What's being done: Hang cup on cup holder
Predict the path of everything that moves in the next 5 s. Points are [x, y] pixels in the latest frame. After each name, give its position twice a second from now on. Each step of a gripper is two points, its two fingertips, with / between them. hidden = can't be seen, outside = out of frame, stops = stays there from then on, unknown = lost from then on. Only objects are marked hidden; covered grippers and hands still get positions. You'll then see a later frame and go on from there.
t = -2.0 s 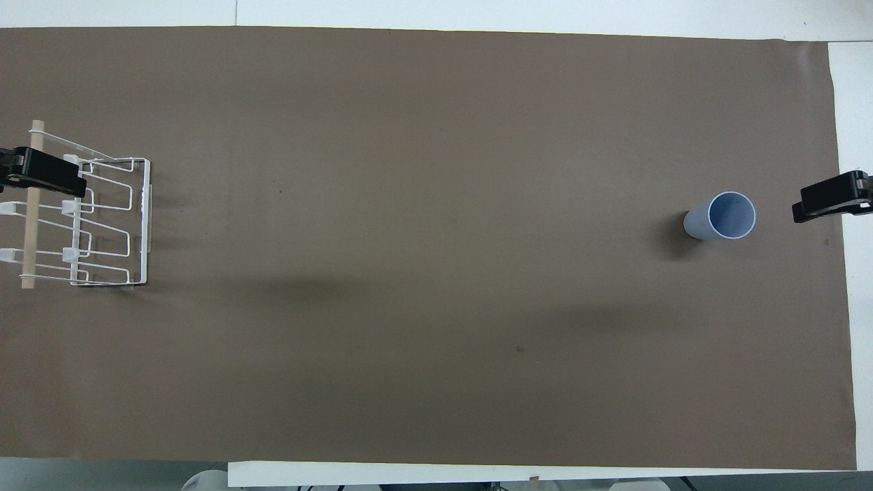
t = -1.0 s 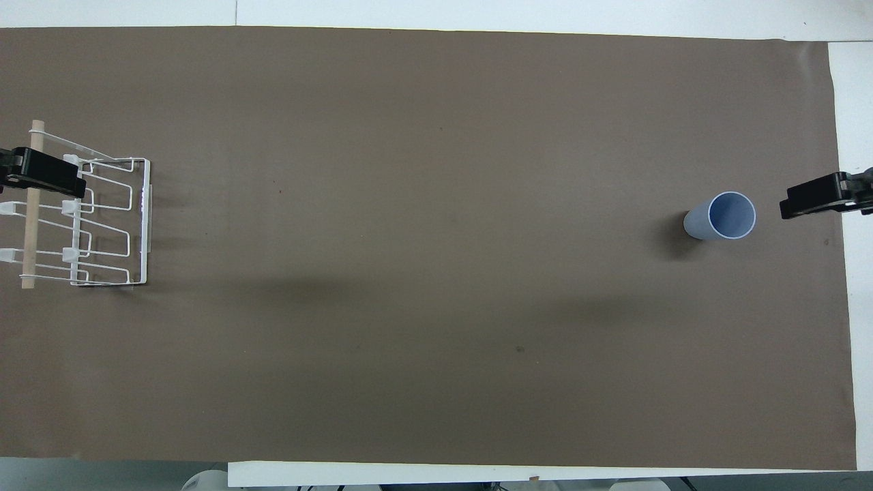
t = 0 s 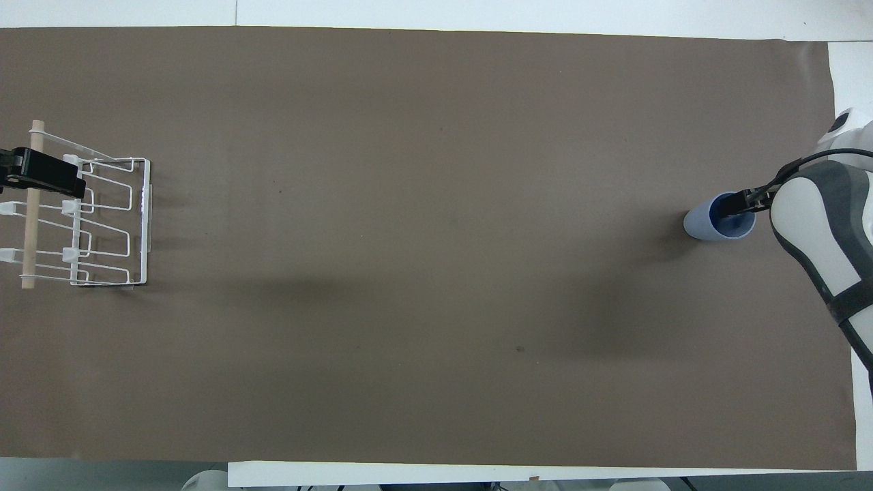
blue plastic cup: [720, 217] [720, 217] [718, 219] [610, 213] [460, 217] [400, 231] [379, 241] stops
robot's left gripper: [75, 188]/outside [78, 190]/[2, 187] [80, 194]/[4, 191] [93, 202]/[20, 226] [174, 166]/[135, 229] [264, 164]/[261, 241] [326, 194]/[336, 264] [362, 190]/[378, 256] [385, 210]/[393, 276] [382, 216]/[386, 269] [387, 217]/[386, 271]
robot's right gripper: [768, 204]/[722, 212] [752, 216]/[725, 221] [740, 218]/[738, 219] [614, 211]/[612, 212] [469, 222]/[467, 222] [418, 238]/[416, 238] [399, 249]/[397, 249] [403, 244]/[401, 243] [394, 248]/[392, 248] stops

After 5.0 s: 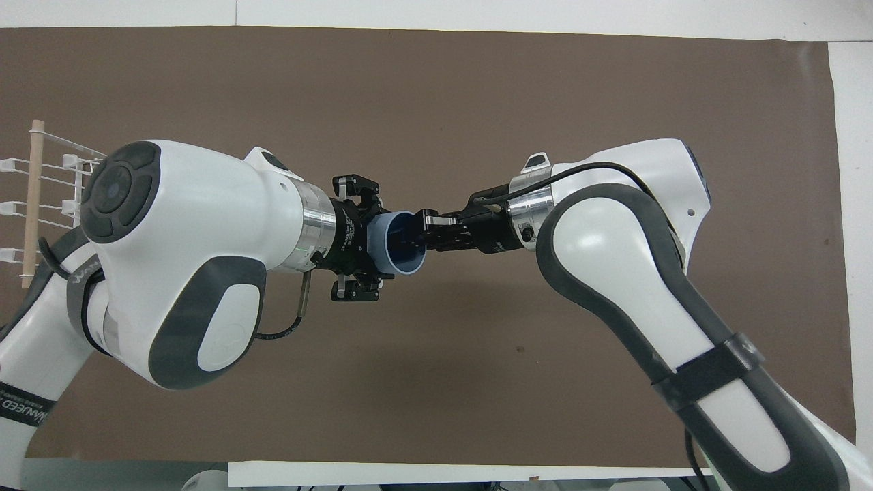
blue plastic cup: [383, 241] [323, 218] [213, 206] [69, 147] [30, 133] [35, 144] [26, 145] [51, 152] [93, 168] hidden [100, 170]
robot's left gripper: [386, 216]/[386, 270] [323, 193]/[322, 247] [213, 177]/[193, 227] [86, 137]/[53, 181] [39, 120]/[19, 166] [40, 127]/[25, 175] [26, 128]/[13, 175] [51, 134]/[38, 179] [62, 136]/[52, 191] [30, 122]/[26, 184] outside
robot's right gripper: [398, 245]/[391, 243] [432, 216]/[395, 202] [537, 166]/[503, 148] [716, 169]/[661, 171] outside/[826, 201] outside/[820, 208] outside/[805, 218] outside/[812, 218] outside/[816, 219] outside/[823, 228] outside/[826, 230]

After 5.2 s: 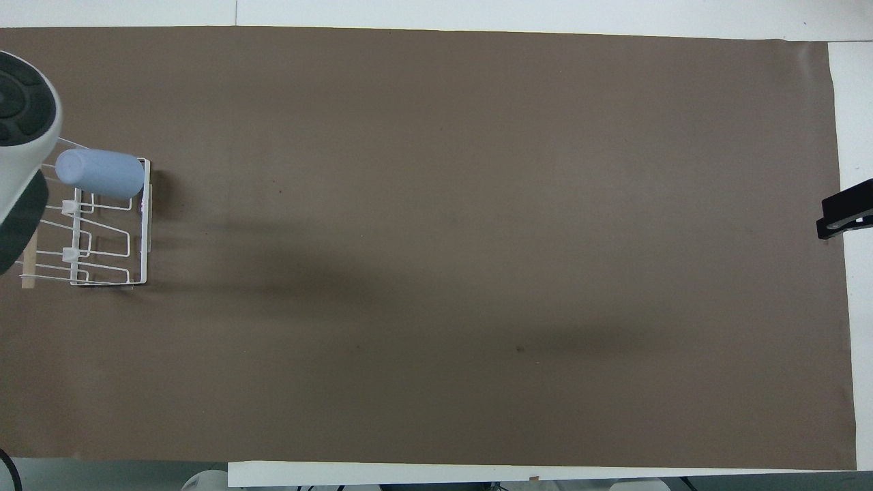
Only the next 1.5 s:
robot's left gripper: outside [81, 138]/[6, 171] [49, 194]/outside [91, 193]/[17, 186]

